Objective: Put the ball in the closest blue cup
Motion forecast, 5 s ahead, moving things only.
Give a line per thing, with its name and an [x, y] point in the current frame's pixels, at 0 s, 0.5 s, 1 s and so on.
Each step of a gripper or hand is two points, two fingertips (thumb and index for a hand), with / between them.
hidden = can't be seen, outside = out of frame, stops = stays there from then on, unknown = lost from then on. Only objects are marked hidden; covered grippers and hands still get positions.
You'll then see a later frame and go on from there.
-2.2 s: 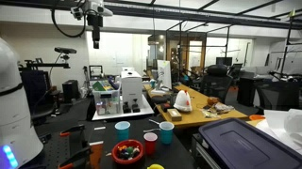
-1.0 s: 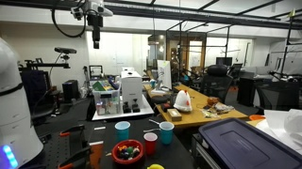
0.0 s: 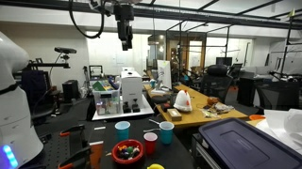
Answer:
gripper: [126, 51]/[130, 49] [154, 65]/[160, 59] [182, 85]/[190, 76] [193, 95]/[201, 85] [193, 95]/[201, 85] [191, 103]/[199, 92] [200, 133]/[205, 119] [232, 165]/[241, 149] outside/[259, 167] outside outside

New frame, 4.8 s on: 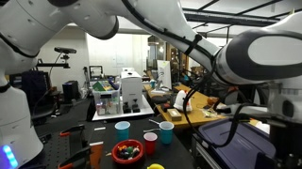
small orange basketball: hidden hidden hidden hidden hidden hidden hidden [252, 143] [208, 127] [169, 124] [141, 133]
gripper: outside outside outside outside outside outside outside [278, 157]/[278, 156] [209, 120]/[209, 119] [175, 123]/[175, 122] [146, 133]/[146, 132]

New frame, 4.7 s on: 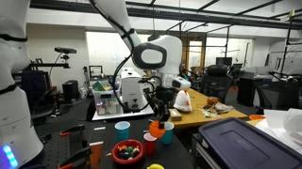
small orange basketball: [157, 130] [127, 135] [119, 126] [114, 117] [110, 111] [108, 107] [111, 105] [116, 103] [122, 105] [128, 110] [125, 116]
human hand: outside outside outside outside outside [44, 67]/[47, 68] [45, 67]/[47, 69] [45, 68]/[47, 71] [42, 69]/[45, 72] [38, 69]/[40, 71] [39, 68]/[41, 71]
gripper: [162, 128]/[161, 127] [132, 134]/[132, 133] [114, 129]/[113, 128] [116, 115]/[115, 114] [116, 108]/[115, 108] [111, 106]/[111, 106] [111, 103]/[111, 102] [117, 101]/[117, 100] [126, 103]/[126, 103] [131, 107]/[130, 107] [129, 117]/[128, 117]

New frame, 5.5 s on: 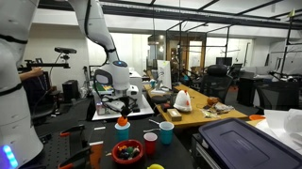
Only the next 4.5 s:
small orange basketball: [122, 121] [119, 119] [118, 116] [119, 113] [121, 124] [123, 134] hidden hidden hidden hidden
human hand: [41, 68]/[43, 70] [43, 67]/[45, 70] [43, 67]/[45, 70] [42, 67]/[44, 70] [39, 64]/[42, 67] [38, 61]/[40, 65] outside outside outside outside
gripper: [125, 119]/[124, 118] [122, 117]/[121, 117] [120, 113]/[120, 112] [122, 111]/[121, 110] [126, 111]/[120, 108] [130, 108]/[118, 104] [134, 106]/[123, 101] [151, 93]/[140, 89] [166, 86]/[155, 84] [174, 81]/[162, 83]

